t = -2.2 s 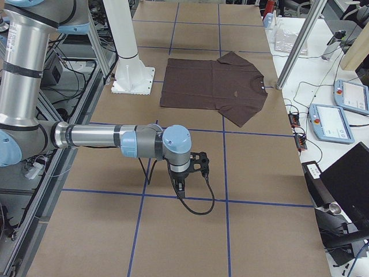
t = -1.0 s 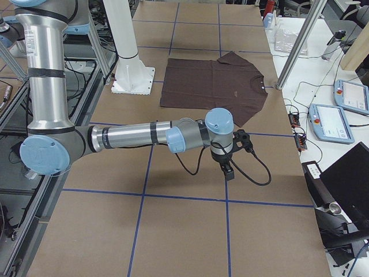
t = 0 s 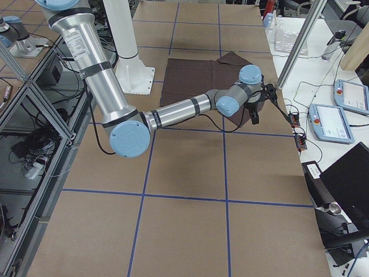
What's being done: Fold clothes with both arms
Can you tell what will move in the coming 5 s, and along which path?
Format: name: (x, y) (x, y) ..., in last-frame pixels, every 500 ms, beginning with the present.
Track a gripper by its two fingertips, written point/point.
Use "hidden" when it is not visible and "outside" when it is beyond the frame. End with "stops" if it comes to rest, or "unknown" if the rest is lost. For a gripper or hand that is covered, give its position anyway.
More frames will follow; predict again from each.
robot's right gripper: (250, 108)/(254, 122) (249, 103)/(251, 116) (243, 109)/(245, 121) (241, 115)/(242, 125) (240, 118)/(241, 128) (239, 119)/(240, 128) (240, 122)/(240, 126) (242, 118)/(242, 118) (244, 106)/(244, 107) (239, 95)/(239, 95) (239, 89)/(239, 95)

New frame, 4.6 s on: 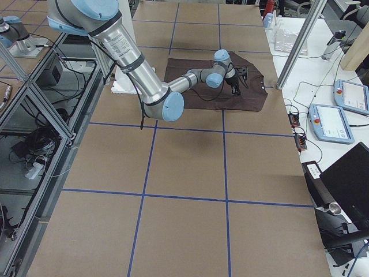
robot's left gripper: outside outside outside/(220, 2) (231, 21)/(229, 24) (236, 38)/(236, 40) (234, 47)/(234, 50) (232, 51)/(232, 54) (231, 52)/(231, 55) (230, 54)/(230, 55) (232, 55)/(232, 55) (235, 58)/(235, 59)
robot's right gripper: (239, 94)/(239, 95) (240, 88)/(240, 94) (247, 88)/(249, 99) (251, 109)/(257, 123) (249, 122)/(256, 137) stops

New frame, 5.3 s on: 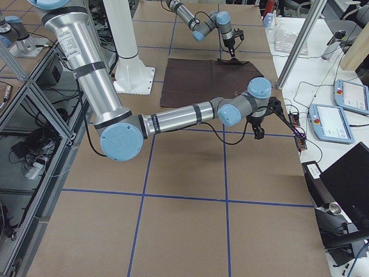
robot's left gripper: (233, 61)/(233, 61) (232, 60)/(233, 63) (227, 55)/(226, 62) (210, 54)/(208, 59) (189, 53)/(188, 57) (175, 54)/(174, 58) (172, 56)/(172, 59) (171, 57)/(171, 61) (171, 59)/(171, 61) stops
robot's right gripper: (249, 122)/(256, 137) (249, 121)/(257, 136) (241, 109)/(245, 124) (211, 95)/(211, 109) (187, 91)/(184, 103) (176, 89)/(172, 101) stops

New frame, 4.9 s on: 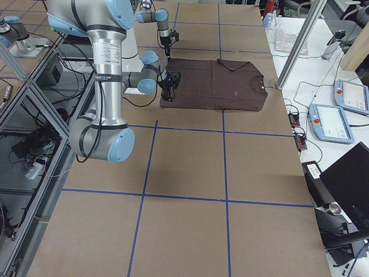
dark brown T-shirt: (214, 85) (214, 85) (214, 85) (214, 85) (214, 85) (214, 85) (212, 84) (202, 80) (200, 79) (200, 78) (204, 80)
robot's left gripper: (169, 61)/(169, 61) (169, 61)/(169, 61) (171, 61)/(171, 61) (171, 61)/(171, 61) (173, 60)/(173, 60) (173, 60)/(173, 60) (173, 58)/(173, 58) (166, 38)/(166, 38) (163, 28)/(163, 28) (188, 34)/(188, 34) (209, 38)/(208, 38)
robot's right gripper: (175, 89)/(172, 101) (172, 95)/(169, 102) (166, 100)/(163, 107) (164, 103)/(161, 109) (161, 104)/(158, 109) (160, 106)/(160, 106) (161, 102)/(161, 102) (153, 83)/(153, 83) (154, 69)/(154, 69) (178, 69)/(178, 69) (204, 79)/(204, 79)

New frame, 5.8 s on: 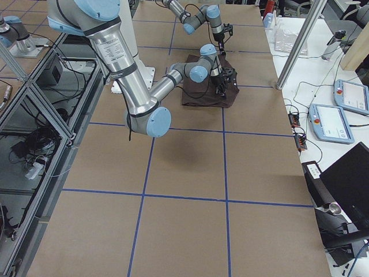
robot's left gripper: (223, 55)/(223, 55) (223, 56)/(223, 56) (224, 55)/(224, 56) (225, 54)/(225, 54) (226, 48)/(224, 55) (216, 43)/(214, 49) (201, 51)/(201, 54) (196, 55)/(196, 58) (194, 56)/(194, 59) stops
robot's right gripper: (224, 97)/(224, 97) (227, 100)/(227, 100) (227, 102)/(227, 102) (227, 103)/(227, 104) (231, 97)/(229, 104) (233, 93)/(231, 103) stops

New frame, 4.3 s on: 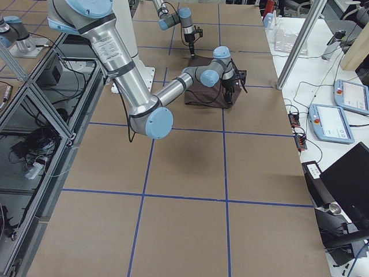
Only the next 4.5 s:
dark brown T-shirt: (212, 82) (212, 82) (214, 80) (221, 76) (226, 72) (229, 70) (233, 68) stops
robot's left gripper: (193, 57)/(193, 59) (192, 59)/(192, 60) (194, 58)/(194, 58) (213, 51)/(213, 52) (239, 52)/(239, 52) (246, 49)/(246, 50) (246, 45)/(245, 47) (245, 38)/(243, 46) stops
robot's right gripper: (233, 93)/(231, 104) (233, 93)/(231, 104) (233, 93)/(231, 104) (233, 93)/(231, 104) (233, 92)/(231, 103) (232, 91)/(230, 101) (229, 88)/(227, 99) (230, 79)/(227, 89) (227, 79)/(225, 86) (222, 81)/(220, 87)

